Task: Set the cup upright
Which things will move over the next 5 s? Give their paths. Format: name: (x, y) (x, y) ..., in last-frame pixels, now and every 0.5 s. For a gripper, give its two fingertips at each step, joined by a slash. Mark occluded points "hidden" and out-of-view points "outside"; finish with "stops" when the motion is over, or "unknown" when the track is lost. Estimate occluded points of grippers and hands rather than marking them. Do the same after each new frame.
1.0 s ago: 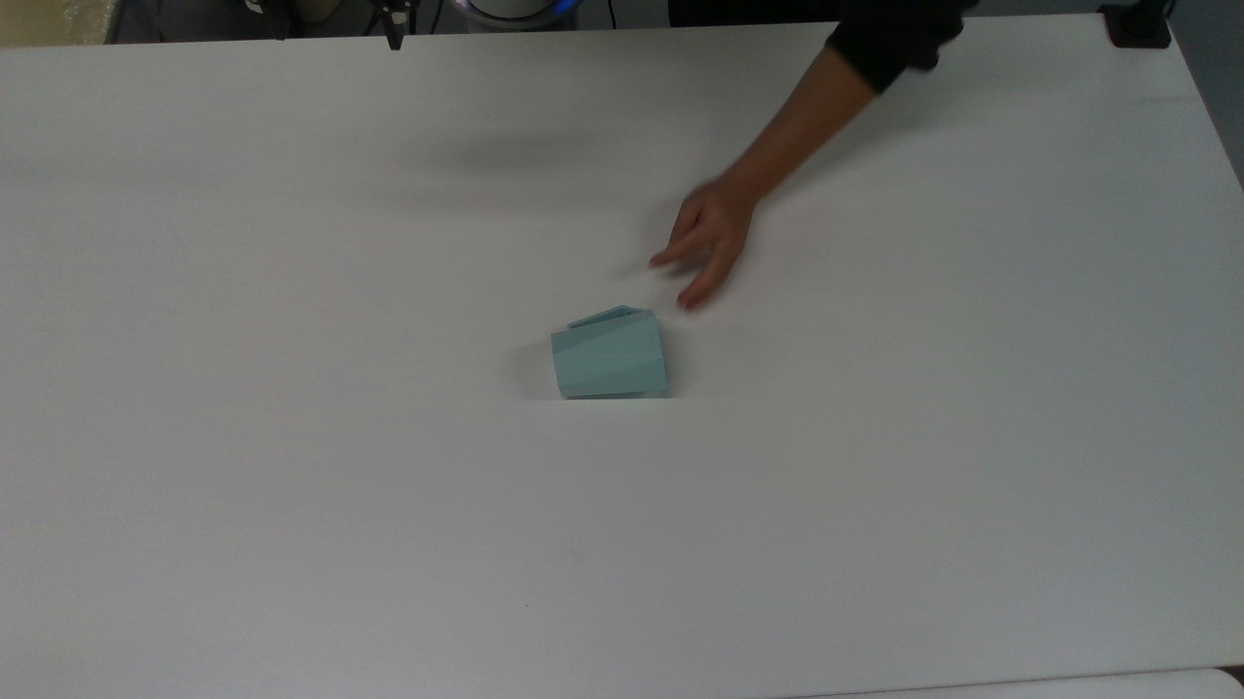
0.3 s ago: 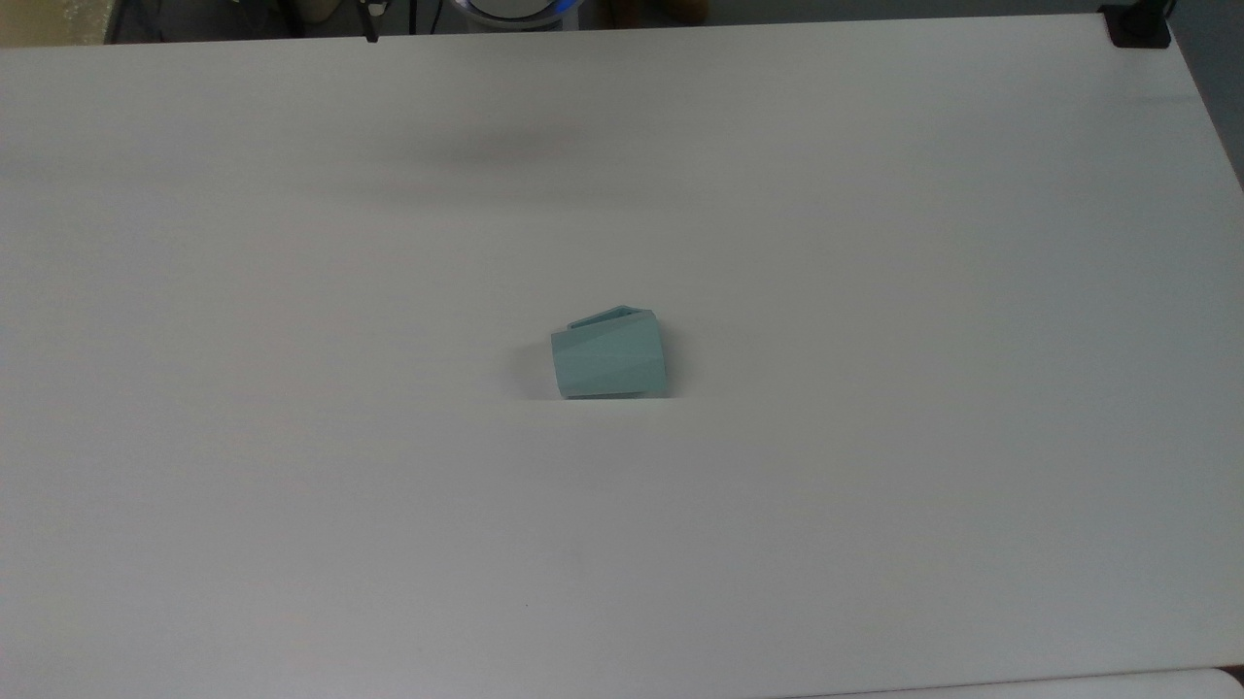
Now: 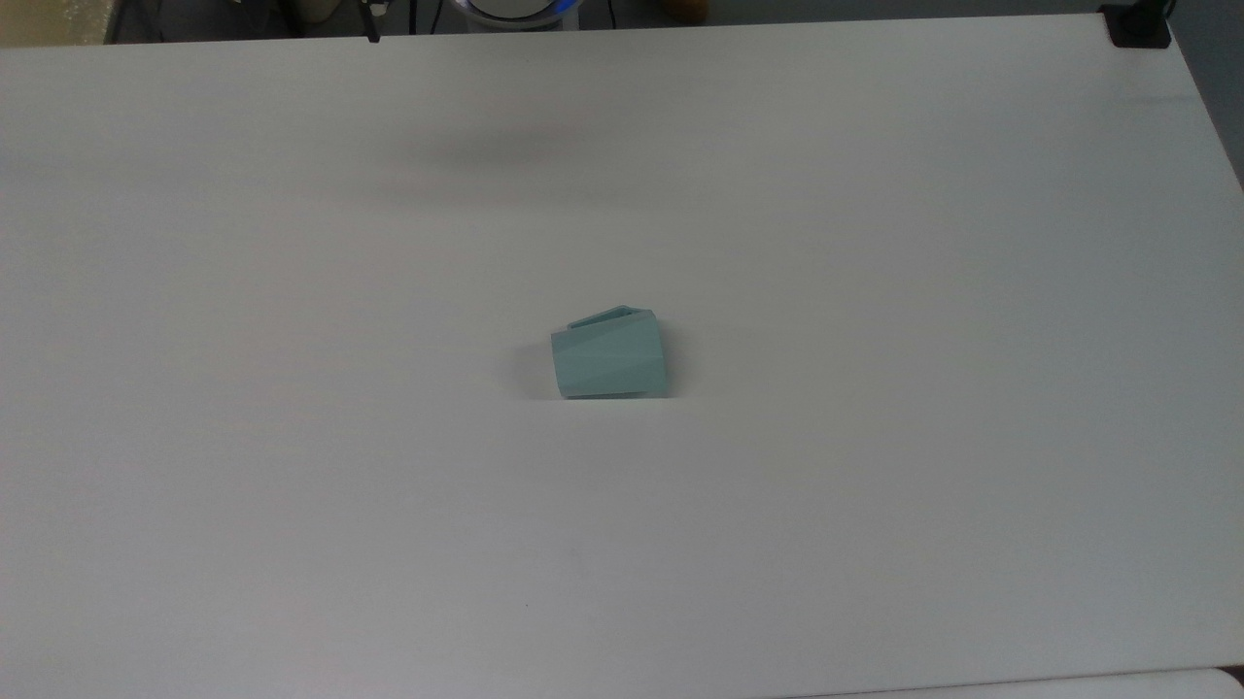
teal faceted cup: (610, 355) (610, 355) (610, 355) (610, 355) (610, 355) (610, 355) (610, 355) (610, 355) (611, 357) (624, 350) (605, 314)
robot gripper: (373, 41)/(513, 0) (389, 46)/(524, 9) (437, 77)/(559, 101) (579, 178)/(676, 226) (651, 233)/(721, 279) (657, 281)/(706, 320) (623, 317)/(663, 353) (598, 350)/(622, 368) (597, 356)/(611, 368) (602, 338)/(616, 350) (571, 299)/(585, 309)

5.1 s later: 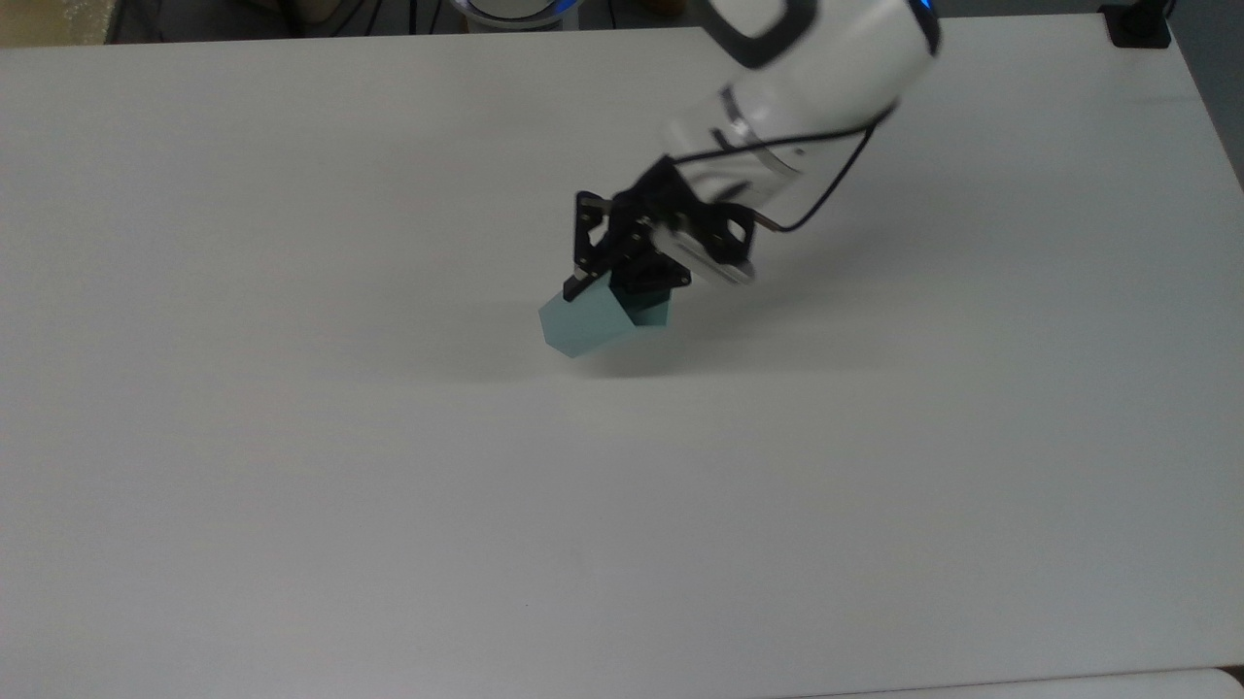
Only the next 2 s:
teal faceted cup: (603, 311) (532, 211) (453, 210) (453, 221) (454, 227)
robot gripper: (568, 295)/(581, 305) (483, 212)/(500, 213) (410, 212)/(426, 210) (412, 219)/(427, 218) (400, 228)/(437, 223)

